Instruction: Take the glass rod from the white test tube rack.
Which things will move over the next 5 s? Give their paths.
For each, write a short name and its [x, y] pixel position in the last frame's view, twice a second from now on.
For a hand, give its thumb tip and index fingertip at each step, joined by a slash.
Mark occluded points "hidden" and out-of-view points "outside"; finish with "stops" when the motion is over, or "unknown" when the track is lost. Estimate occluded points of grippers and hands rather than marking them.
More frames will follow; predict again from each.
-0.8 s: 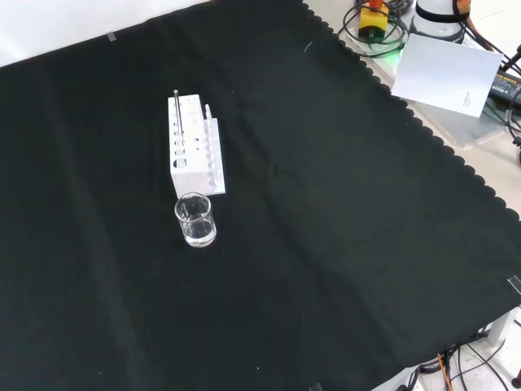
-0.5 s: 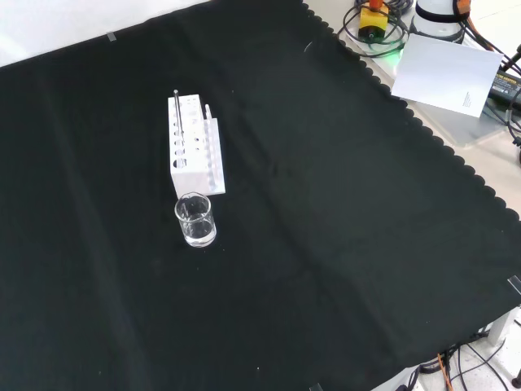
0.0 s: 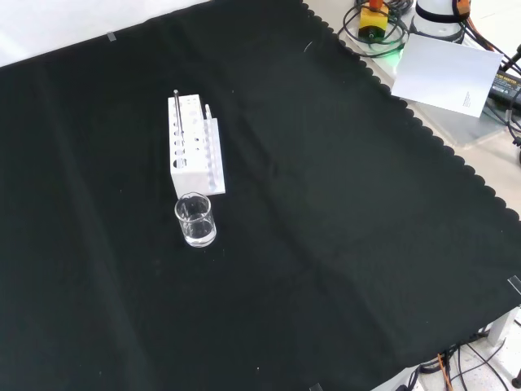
white robot hand: outside outside outside outside outside [203, 55]/[150, 54] [195, 71]/[150, 73] [190, 86]/[151, 88] [190, 94]/[155, 97] [191, 102]/[159, 105] [191, 105]/[165, 108]

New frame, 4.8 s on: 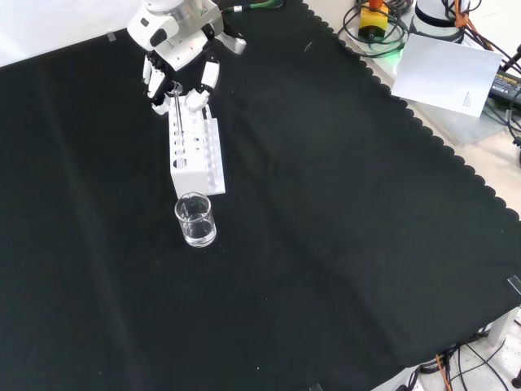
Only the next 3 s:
glass rod: [180, 129] [181, 129] [183, 130] [183, 126] [181, 111] [183, 90] [191, 69]
white robot hand: [191, 106]/[162, 109] [191, 104]/[169, 107] [190, 102]/[175, 104] [191, 96]/[178, 97] [193, 77]/[179, 76] [199, 52]/[185, 47] [211, 27]/[197, 20]

